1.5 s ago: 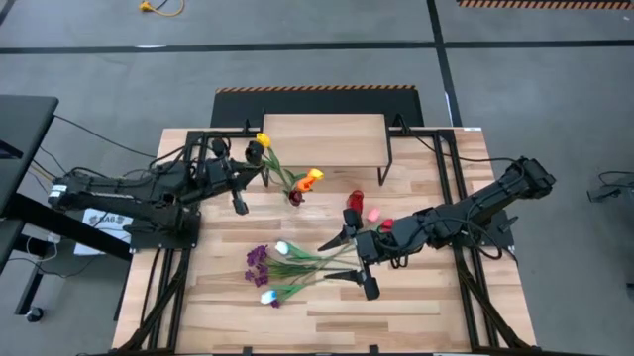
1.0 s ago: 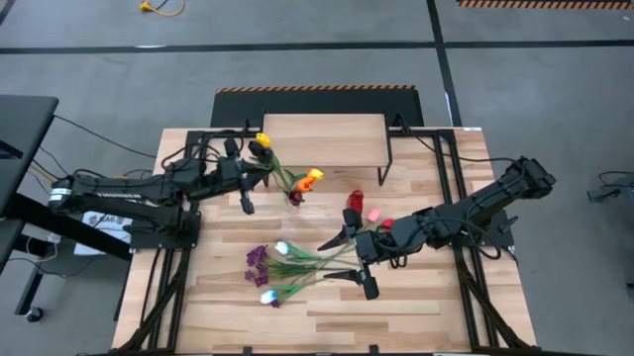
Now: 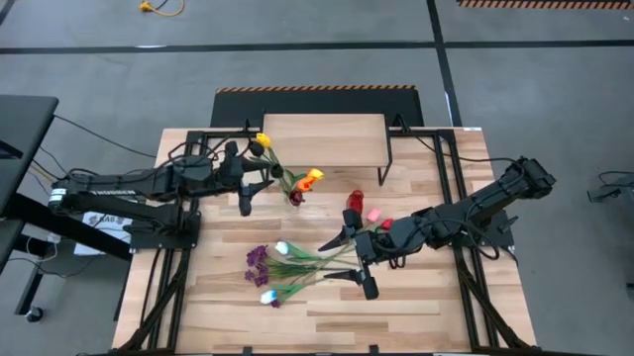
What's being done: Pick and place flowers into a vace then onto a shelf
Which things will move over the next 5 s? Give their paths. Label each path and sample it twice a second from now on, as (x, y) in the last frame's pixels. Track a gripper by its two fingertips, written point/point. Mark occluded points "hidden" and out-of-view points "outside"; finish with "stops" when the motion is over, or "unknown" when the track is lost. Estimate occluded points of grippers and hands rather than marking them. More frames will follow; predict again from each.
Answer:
red tulip: (358, 242) (358, 242) (358, 242) (358, 242) (358, 242) (358, 242) (358, 242) (358, 242) (358, 242) (361, 244) (374, 252)
robot's left gripper: (270, 166)/(274, 179) (256, 167)/(261, 181) (235, 182)/(235, 198) (233, 191)/(230, 209) (233, 194)/(230, 212) stops
robot's right gripper: (324, 276)/(319, 251) (325, 269)/(322, 247) (310, 263)/(311, 244) (308, 284)/(306, 264) (361, 253)/(364, 235) (380, 248)/(383, 231) (381, 243)/(383, 227) (374, 239)/(375, 228) (379, 239)/(379, 231) (381, 239)/(381, 239) (385, 253)/(385, 253)

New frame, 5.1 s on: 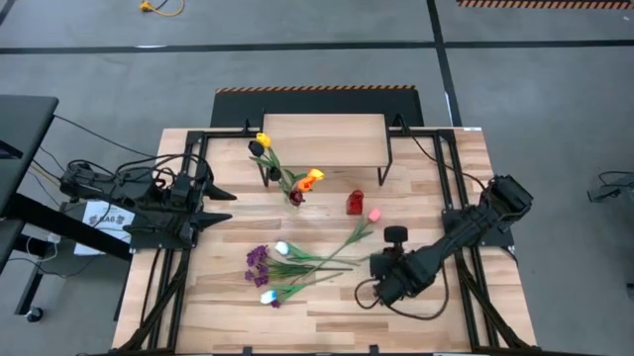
red tulip: (377, 254) (360, 259) (346, 258) (334, 250) (329, 254) (321, 262) (316, 265) (307, 258) (305, 255) (304, 255) (301, 251)
robot's left gripper: (237, 199)/(234, 215) (251, 230)/(243, 246) (254, 246)/(245, 264) (272, 256)/(265, 274) (290, 257)/(286, 274) (306, 253)/(303, 269) (310, 244)/(308, 259) (310, 247)/(308, 262) (309, 252)/(308, 259) (309, 254)/(309, 255) (305, 258)/(305, 258)
robot's right gripper: (384, 254)/(384, 253) (375, 247)/(375, 247) (364, 232)/(364, 232) (348, 218)/(347, 218) (341, 226)/(341, 226) (329, 237)/(329, 237) (323, 240)/(323, 240) (312, 227)/(312, 227) (312, 229)/(312, 229) (311, 229)/(309, 230) (314, 233)/(308, 231)

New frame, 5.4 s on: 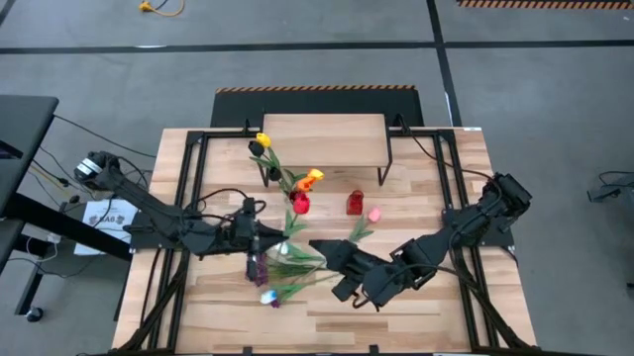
red tulip: (286, 235) (252, 213) (232, 228) (157, 243) (189, 209) (215, 185) (231, 176) (247, 169) (262, 166) (266, 163) (271, 172)
robot's left gripper: (290, 237)/(290, 237) (252, 209)/(252, 209) (261, 228)/(261, 228) (185, 243)/(185, 243) (206, 201)/(206, 201) (221, 185)/(221, 185) (234, 168)/(234, 168) (249, 164)/(249, 164) (262, 161)/(262, 161) (266, 155)/(267, 157) (271, 161)/(273, 166)
robot's right gripper: (316, 243)/(310, 240) (326, 239)/(326, 231) (335, 245)/(334, 243) (332, 257)/(332, 257) (324, 243)/(324, 243) (326, 233)/(326, 233) (323, 237)/(323, 237) stops

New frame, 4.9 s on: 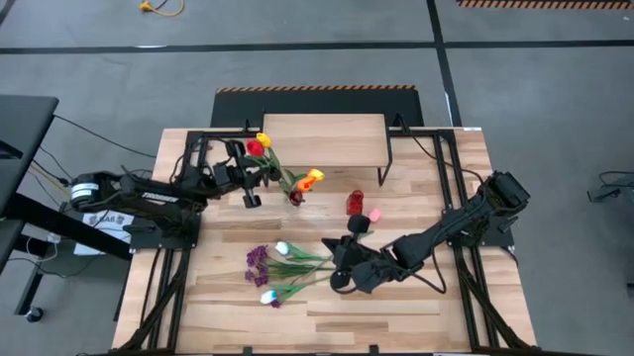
robot's left gripper: (270, 159)/(271, 163) (265, 163)/(268, 173) (269, 168)/(272, 182) (260, 167)/(265, 182) (251, 166)/(256, 180) (243, 179)/(247, 192) (253, 187)/(257, 197) (261, 182)/(267, 191) (267, 176)/(272, 185) stops

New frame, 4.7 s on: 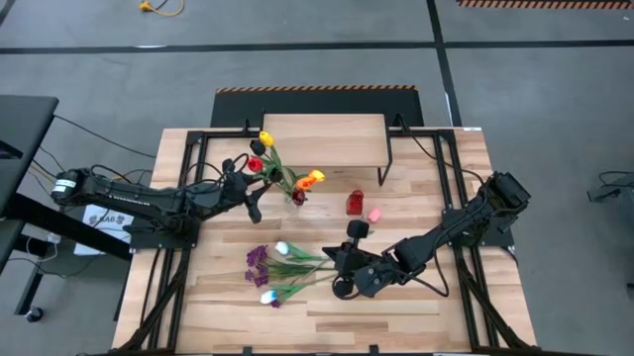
red tulip: (271, 180) (273, 183) (275, 185) (277, 186) (279, 187) (280, 188) stops
robot's left gripper: (268, 175)/(272, 182) (270, 178)/(271, 180) (273, 184)/(273, 184) (272, 185)/(272, 185) (272, 185)/(273, 188) (272, 181)/(275, 189) (269, 184)/(273, 195) (261, 194)/(264, 206) (242, 212)/(243, 224) (244, 225)/(244, 238) (246, 227)/(245, 240)
robot's right gripper: (323, 248)/(323, 248) (323, 248)/(323, 248) (323, 248)/(323, 248) (323, 248)/(323, 248) (323, 248)/(323, 248) (323, 248)/(323, 248) (323, 248)/(323, 248) (323, 254)/(323, 254) (334, 267)/(334, 267) (359, 250)/(359, 250) (362, 238)/(363, 233)

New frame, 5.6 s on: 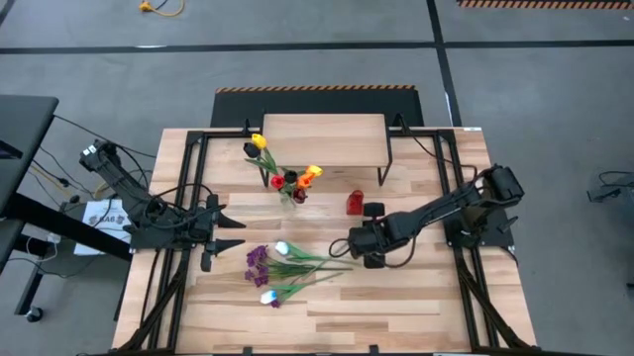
pink tulip: (344, 248) (345, 249) (341, 256) (337, 262) (342, 259) (312, 261) (307, 262) (302, 262) stops
robot's left gripper: (246, 227)/(245, 240) (246, 227)/(245, 240) (246, 227)/(245, 240) (246, 232)/(244, 245) (253, 263)/(248, 276) (265, 276)/(261, 289) (272, 281)/(269, 294) (278, 263)/(277, 277) (294, 263)/(294, 277) (301, 259)/(303, 273) (300, 253)/(302, 267)
robot's right gripper: (364, 237)/(364, 232) (361, 240)/(361, 235) (361, 246)/(361, 245) (352, 257)/(352, 257) (353, 250)/(353, 250) (322, 251)/(322, 251) (310, 252)/(310, 252) (306, 255)/(306, 255) (302, 255)/(302, 255) stops

